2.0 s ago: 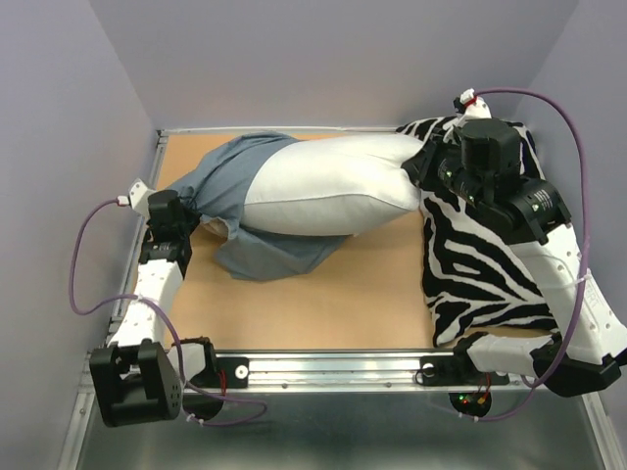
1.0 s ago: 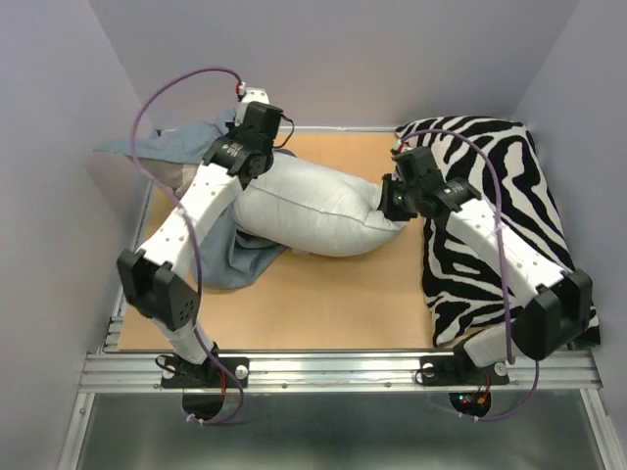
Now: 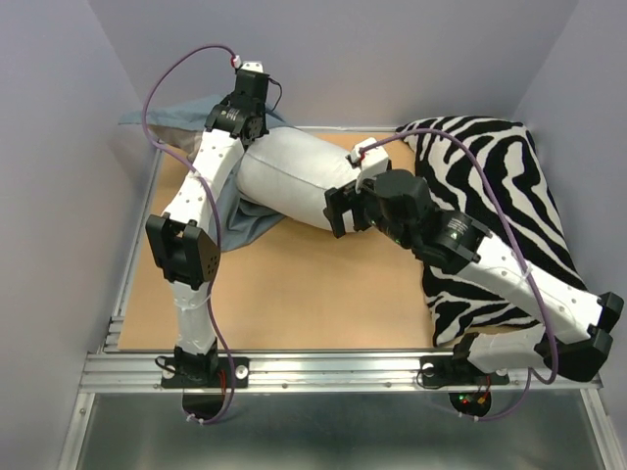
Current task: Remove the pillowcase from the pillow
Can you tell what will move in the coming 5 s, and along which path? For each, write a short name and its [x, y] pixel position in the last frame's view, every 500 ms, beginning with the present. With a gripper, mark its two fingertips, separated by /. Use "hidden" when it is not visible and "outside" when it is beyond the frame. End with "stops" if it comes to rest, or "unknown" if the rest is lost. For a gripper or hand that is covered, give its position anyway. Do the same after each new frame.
white pillow: [302, 178] [302, 178] [315, 193] [302, 227] [315, 250] [315, 250] [315, 250] [318, 240] [312, 222] [302, 208] [311, 201]
blue-grey pillowcase: [210, 170] [210, 170] [220, 167] [181, 222] [216, 233] [225, 229] [224, 226] [224, 218] [220, 214] [207, 218] [203, 218]
robot's left gripper: [250, 129]/[253, 129] [251, 133]/[254, 133] [240, 121]/[240, 121] [237, 125]/[237, 125] [259, 140]/[294, 139] [183, 198]/[212, 175] [207, 231]/[230, 210] [248, 218]/[248, 218] [211, 213]/[211, 213] [160, 217]/[160, 217] [162, 208]/[162, 208]
robot's right gripper: [327, 205]/[361, 186] [367, 224]/[403, 210] [374, 198]/[374, 198] [384, 171]/[384, 171] [388, 194]/[418, 197] [328, 226]/[360, 216] [313, 263]/[345, 252] [325, 248]/[328, 247] [346, 224]/[346, 224] [342, 184]/[342, 184] [357, 165]/[357, 165]

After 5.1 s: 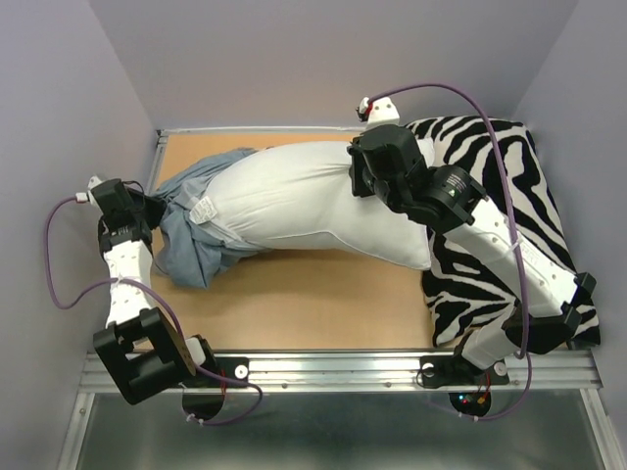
white pillow: [312, 200] [310, 218] [310, 221] [309, 219] [309, 218] [312, 217] [320, 212] [315, 202] [314, 203] [329, 191] [345, 173]
blue-grey pillowcase: [203, 217] [213, 208] [222, 203] [217, 199] [215, 198] [214, 197] [216, 195] [212, 189] [218, 182] [216, 206] [227, 216]
robot's left gripper: [161, 203]/[161, 203] [207, 173]/[209, 171] [190, 166]/[220, 149] [223, 240]/[247, 220] [232, 249]/[244, 236] [237, 240]/[237, 240] [238, 234]/[238, 234] [211, 198]/[211, 198] [184, 185]/[184, 185] [151, 195]/[151, 195] [151, 188]/[153, 184]
robot's right gripper: [357, 167]/[357, 167] [369, 208]/[369, 208] [354, 215]/[354, 215] [351, 213]/[351, 213] [352, 212]/[352, 212] [309, 228]/[340, 210] [294, 247]/[313, 230] [299, 188]/[299, 187] [315, 179]/[315, 179] [368, 161]/[369, 161] [374, 137]/[375, 137]

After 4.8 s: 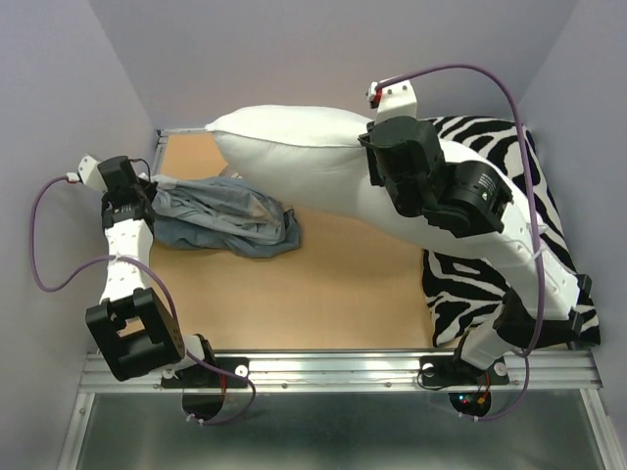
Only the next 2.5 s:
white pillow: [357, 174] [328, 171] [309, 187] [294, 199] stops
blue-grey pillowcase: [224, 214] [230, 217] [228, 224] [225, 230] stops
robot's left gripper: [145, 188]/[145, 188] [159, 199]/[178, 177] [174, 193]/[199, 180] [199, 205]/[228, 199] stops
robot's right gripper: [380, 145]/[381, 145] [336, 139]/[337, 139] [293, 207]/[293, 207] [281, 223]/[303, 217] [322, 197]/[349, 189] [375, 217]/[407, 213]

